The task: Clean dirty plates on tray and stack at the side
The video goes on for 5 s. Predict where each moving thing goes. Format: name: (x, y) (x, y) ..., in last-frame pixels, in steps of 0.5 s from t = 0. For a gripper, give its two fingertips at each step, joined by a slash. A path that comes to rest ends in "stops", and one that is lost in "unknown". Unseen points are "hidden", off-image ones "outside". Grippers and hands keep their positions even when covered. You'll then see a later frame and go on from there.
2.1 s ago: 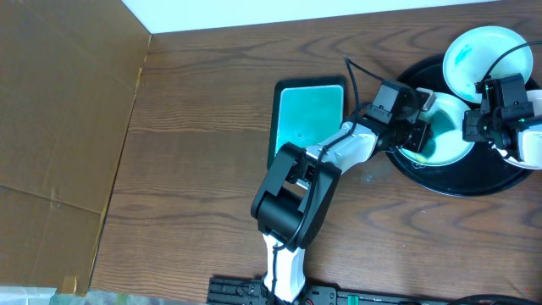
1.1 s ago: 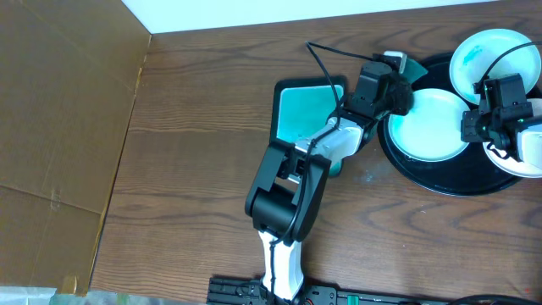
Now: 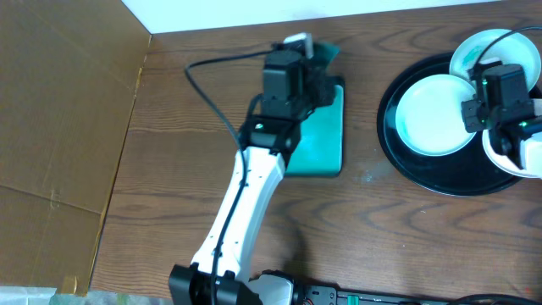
green and yellow sponge: (320, 68) (304, 87) (289, 106) (279, 118) stops
mint green plate: (436, 115) (442, 99) (447, 82) (451, 87) (479, 72) hidden hidden hidden hidden hidden hidden
left gripper: (314, 76)/(325, 79) (298, 91)/(309, 92) (282, 106)/(292, 106) (272, 114)/(282, 114) stops
right gripper: (463, 114)/(472, 118) (458, 89)/(466, 90) (453, 64)/(461, 62) (454, 64)/(462, 62) (501, 76)/(509, 78) outside outside outside (523, 63)/(533, 75) (517, 70)/(528, 81) (506, 82)/(521, 92)

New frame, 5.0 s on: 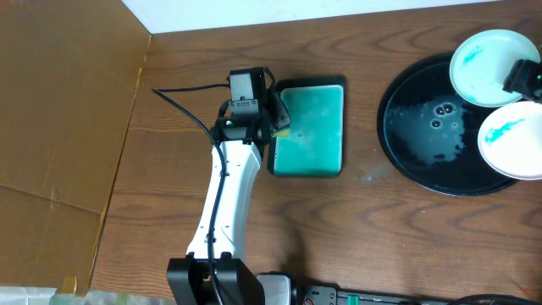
green and yellow sponge: (279, 118) (279, 118) (281, 116) (285, 116) (293, 117) (301, 119) (308, 118) (319, 94) (396, 100) (425, 112) (413, 116)
mint green plate: (495, 68) (491, 67) (468, 80) (448, 105) (436, 119) (428, 121) stops
left gripper: (272, 114)/(282, 114) (272, 114)/(282, 114) (273, 113)/(283, 113) (278, 112)/(288, 112) (287, 114)/(297, 114) (295, 116)/(305, 117) (302, 115)/(312, 117) (310, 95)/(320, 97) (386, 101)/(395, 106) (419, 113)/(427, 119) (408, 115)/(417, 120)
right gripper: (506, 82)/(521, 92) (504, 86)/(515, 93) (496, 91)/(505, 96) (486, 105)/(494, 108) (472, 111)/(480, 114) (461, 109)/(470, 112) stops

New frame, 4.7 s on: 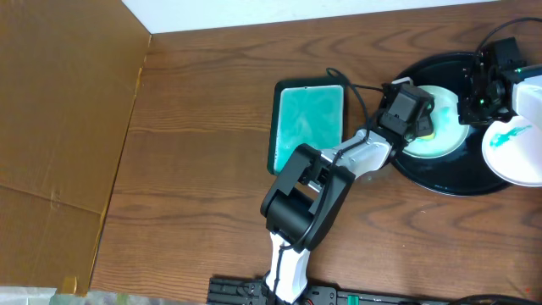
green and yellow sponge: (424, 119) (405, 114) (426, 114) (412, 112) (398, 105) (403, 115) (399, 121) (357, 109) (315, 98) (307, 107) (308, 109)
mint green plate: (428, 121) (427, 121) (427, 121) (427, 121) (422, 119) (422, 120) (425, 117) (437, 102) (449, 87) (463, 72) (462, 75)
left gripper: (420, 118)/(429, 124) (401, 113)/(409, 118) (420, 115)/(429, 121) (406, 113)/(415, 118) (394, 105)/(402, 110) (399, 114)/(408, 119) (395, 119)/(404, 124) (353, 109)/(362, 112) (310, 98)/(320, 101) (301, 106)/(311, 108) (302, 107)/(312, 109)
right gripper: (459, 109)/(467, 112) (459, 109)/(467, 112) (459, 109)/(467, 112) (459, 109)/(467, 112) (455, 110)/(463, 113) (455, 110)/(464, 113) (457, 108)/(465, 110) (463, 95)/(472, 97) (469, 82)/(479, 85) (475, 64)/(483, 63) (475, 63)/(484, 61)

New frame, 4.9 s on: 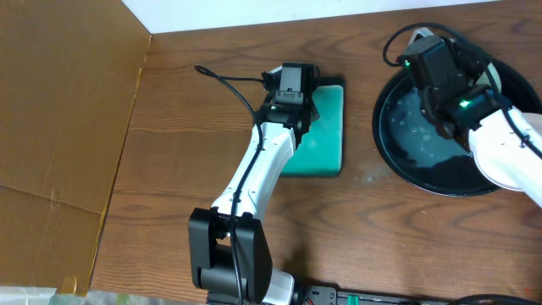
green and yellow sponge: (307, 108) (312, 111) (349, 87) (399, 80) (420, 87) (420, 102) (414, 106) (416, 94) (418, 92) (410, 96) (429, 115)
mint green plate: (460, 75) (468, 79) (456, 103) (453, 101) (440, 113) (438, 114) (436, 115) stops
left gripper: (301, 107)/(311, 108) (306, 108)/(316, 109) (340, 88)/(350, 91) (384, 83)/(394, 88) (409, 91)/(418, 97) (413, 104)/(422, 110) (410, 108)/(419, 113) (411, 99)/(419, 104) (415, 98)/(423, 104) (406, 100)/(415, 105) (424, 117)/(433, 123)
right gripper: (468, 60)/(477, 58) (504, 72)/(512, 75) (496, 104)/(505, 106) (493, 108)/(501, 110) (477, 114)/(485, 117) (475, 114)/(483, 116) (472, 114)/(480, 116) stops

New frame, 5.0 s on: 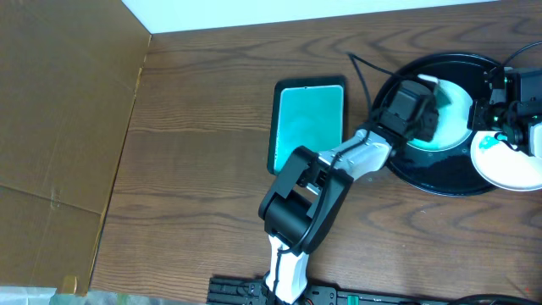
green and yellow sponge: (429, 115) (411, 91) (392, 67) (359, 71) (330, 90) (301, 108) stops
mint green plate: (433, 114) (432, 116) (432, 118) (436, 109) (441, 91) (447, 73) (449, 93) (462, 61) (529, 57) hidden hidden
left gripper: (424, 117)/(433, 123) (406, 96)/(415, 102) (387, 76)/(397, 80) (354, 78)/(364, 82) (325, 93)/(335, 96) (296, 108)/(306, 109) stops
right gripper: (468, 114)/(477, 117) (468, 115)/(477, 118) (468, 116)/(477, 118) (464, 101)/(473, 103) (455, 74)/(464, 74) (445, 47)/(455, 46) (447, 66)/(456, 65) (468, 49)/(478, 48) outside outside outside

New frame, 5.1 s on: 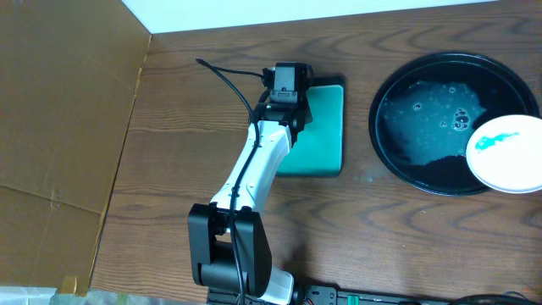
green and yellow sponge: (301, 108) (302, 107) (302, 107) (302, 107) (302, 107) (302, 107) (302, 107) (304, 106) (314, 114) (317, 110) (317, 84)
white plate with blue smear: (511, 154) (511, 154) (511, 154) (512, 150) (501, 135) (468, 122) (452, 112) (444, 121) stops
left gripper: (296, 108)/(306, 109) (296, 106)/(307, 108) (296, 106)/(307, 108) (296, 106)/(307, 108) (296, 106)/(307, 108) (296, 106)/(307, 108) (297, 106)/(307, 108) (299, 105)/(309, 106) (309, 113)/(319, 114) (311, 109)/(321, 111) (310, 86)/(320, 88)
right gripper: outside (521, 161)/(536, 165) (523, 162)/(533, 167) (525, 161)/(533, 166) (524, 154)/(532, 159) (504, 135)/(512, 139) (492, 107)/(501, 110) (482, 109)/(490, 111) (479, 110)/(488, 113) stops

